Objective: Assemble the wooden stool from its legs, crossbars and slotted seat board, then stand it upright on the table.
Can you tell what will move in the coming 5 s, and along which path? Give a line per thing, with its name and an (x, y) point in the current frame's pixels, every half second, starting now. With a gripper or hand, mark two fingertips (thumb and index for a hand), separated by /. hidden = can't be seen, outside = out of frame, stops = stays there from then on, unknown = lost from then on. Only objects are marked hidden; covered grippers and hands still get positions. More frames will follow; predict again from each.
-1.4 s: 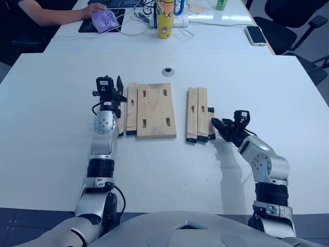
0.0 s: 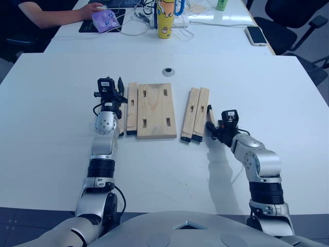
short wooden crossbar with black ends: (211, 121) (203, 106) (195, 91) (190, 96) (185, 109) (184, 111) (161, 91) (134, 82) (123, 85) (121, 88) (121, 89)
left gripper: (108, 77)/(120, 77) (134, 78)/(144, 78) (160, 78)/(167, 80) (172, 80)/(176, 81) (177, 85)/(180, 87) (178, 85)/(181, 87) (150, 68)/(154, 70) (125, 65)/(129, 66) (115, 69)/(119, 70) (113, 74)/(117, 74) (113, 75)/(118, 75)
right gripper: (207, 122)/(216, 121) (199, 108)/(206, 107) (191, 93)/(196, 93) (185, 99)/(190, 99) (180, 110)/(185, 110) (178, 112)/(184, 111) (185, 126)/(187, 123) (180, 119)/(183, 117) (177, 115)/(181, 113) stops
person's hand: (98, 10)/(105, 9) (97, 11)/(105, 9) (96, 11)/(104, 9) (95, 11)/(103, 9) (95, 11)/(102, 9) (93, 12)/(99, 10) (93, 12)/(98, 9) (92, 7)/(96, 3) (94, 7)/(99, 3) (96, 9)/(101, 6) (96, 10)/(102, 7)

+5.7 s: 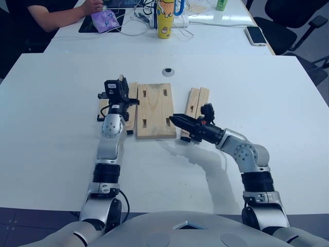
left gripper: (120, 78)/(125, 77) (111, 86)/(125, 86) (98, 44)/(110, 45) (120, 35)/(124, 35) (117, 32)/(121, 32) (114, 30)/(117, 30) (99, 9)/(104, 8) (121, 51)/(125, 51) (93, 35)/(102, 36) (110, 86)/(126, 88) (119, 89)/(133, 91)
right gripper: (169, 117)/(173, 114) (169, 118)/(173, 115) (167, 119)/(172, 116) (164, 120)/(169, 116) (162, 120)/(167, 117) (161, 121)/(165, 118) (159, 123)/(163, 120) (157, 123)/(162, 120) (158, 126)/(162, 123) stops

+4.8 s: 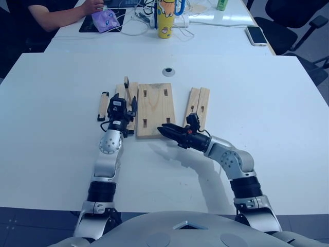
short wooden crossbar with black ends: (129, 91) (128, 91) (125, 80) (132, 58) (153, 57) (161, 63) (165, 69) (169, 71) (189, 62) (185, 71) (170, 81)
slotted wooden leg: (131, 108) (131, 108) (128, 99) (146, 81) (177, 83) (185, 89) (188, 96) (191, 98) (211, 88) (210, 86) (197, 88)
left gripper: (118, 93)/(135, 95) (120, 83)/(131, 84) (119, 72)/(125, 71) (122, 42)/(127, 43) (141, 37)/(146, 39) (149, 42)/(153, 44) (153, 47)/(157, 49) (150, 61)/(156, 62) (153, 99)/(160, 107) (158, 124)/(164, 140) (158, 122)/(164, 138)
right gripper: (157, 128)/(161, 125) (156, 127)/(161, 124) (157, 126)/(161, 123) (187, 95)/(189, 92) (192, 84)/(203, 77) (193, 81)/(204, 75) (196, 78)/(204, 74) (199, 77)/(206, 73) (220, 68)/(227, 64) (215, 68)/(219, 66) (197, 74)/(198, 69)

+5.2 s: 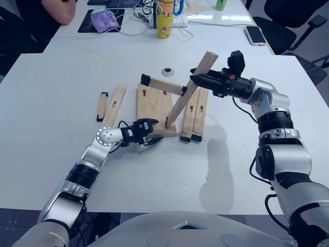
short wooden crossbar with black ends: (163, 85) (159, 86) (160, 87) (160, 89) (158, 93) (155, 95) (154, 103) (151, 102) (151, 102) (151, 100) (152, 99)
slotted wooden leg: (191, 89) (188, 86) (189, 87) (189, 87) (187, 90) (185, 89) (183, 97) (180, 97) (180, 97) (180, 95) (180, 93)
right gripper: (190, 77)/(190, 70) (185, 79)/(185, 70) (185, 81)/(185, 72) (185, 83)/(185, 72) (183, 87)/(182, 76) (179, 88)/(178, 76) (177, 100)/(176, 86) (172, 100)/(173, 87) (176, 86)/(179, 75) (188, 47)/(191, 41) (199, 8)/(204, 7)

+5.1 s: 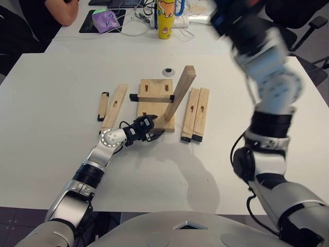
slotted wooden leg: (201, 115) (202, 115) (202, 115) (201, 115) (200, 115) (202, 114) (206, 112) (210, 110) stops
right gripper: (202, 0)/(207, 0) (182, 14)/(186, 13) (163, 29)/(166, 27) (187, 76)/(188, 73) (203, 115)/(205, 112) (198, 118)/(200, 116) (202, 118)/(205, 117) (206, 107)/(213, 105) (197, 101)/(212, 100) (179, 124)/(196, 123) (184, 124)/(197, 122)

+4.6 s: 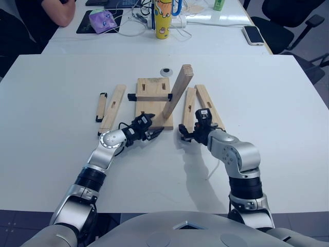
short wooden crossbar with black ends: (150, 97) (150, 97) (150, 97) (151, 97) (152, 97) (152, 97) (152, 97) (152, 97) (152, 97) (153, 96) (160, 92)
slotted wooden leg: (178, 92) (178, 92) (178, 92) (180, 91) (180, 91) (180, 91) (180, 91) (180, 91) (180, 91) (182, 90) (188, 84)
slotted wooden leg: (189, 115) (191, 114) (192, 89) (207, 39) (179, 79) (165, 111) (164, 116) (162, 117) (156, 116) (133, 112) (121, 98)
left gripper: (155, 115)/(164, 128) (155, 115)/(164, 128) (155, 115)/(164, 128) (154, 118)/(163, 131) (150, 116)/(159, 129) (144, 102)/(151, 110) (146, 91)/(149, 96) (149, 90)/(149, 94) (144, 91)/(144, 94) (124, 88)/(124, 91) (111, 77)/(116, 81)
right gripper: (179, 125)/(196, 123) (185, 124)/(198, 122) (189, 97)/(200, 97) (208, 43)/(214, 43) (194, 96)/(196, 91) (185, 132)/(185, 124) (185, 135)/(184, 127) (184, 136)/(182, 127) (181, 136)/(182, 127) (173, 136)/(182, 123) (173, 123)/(183, 113)

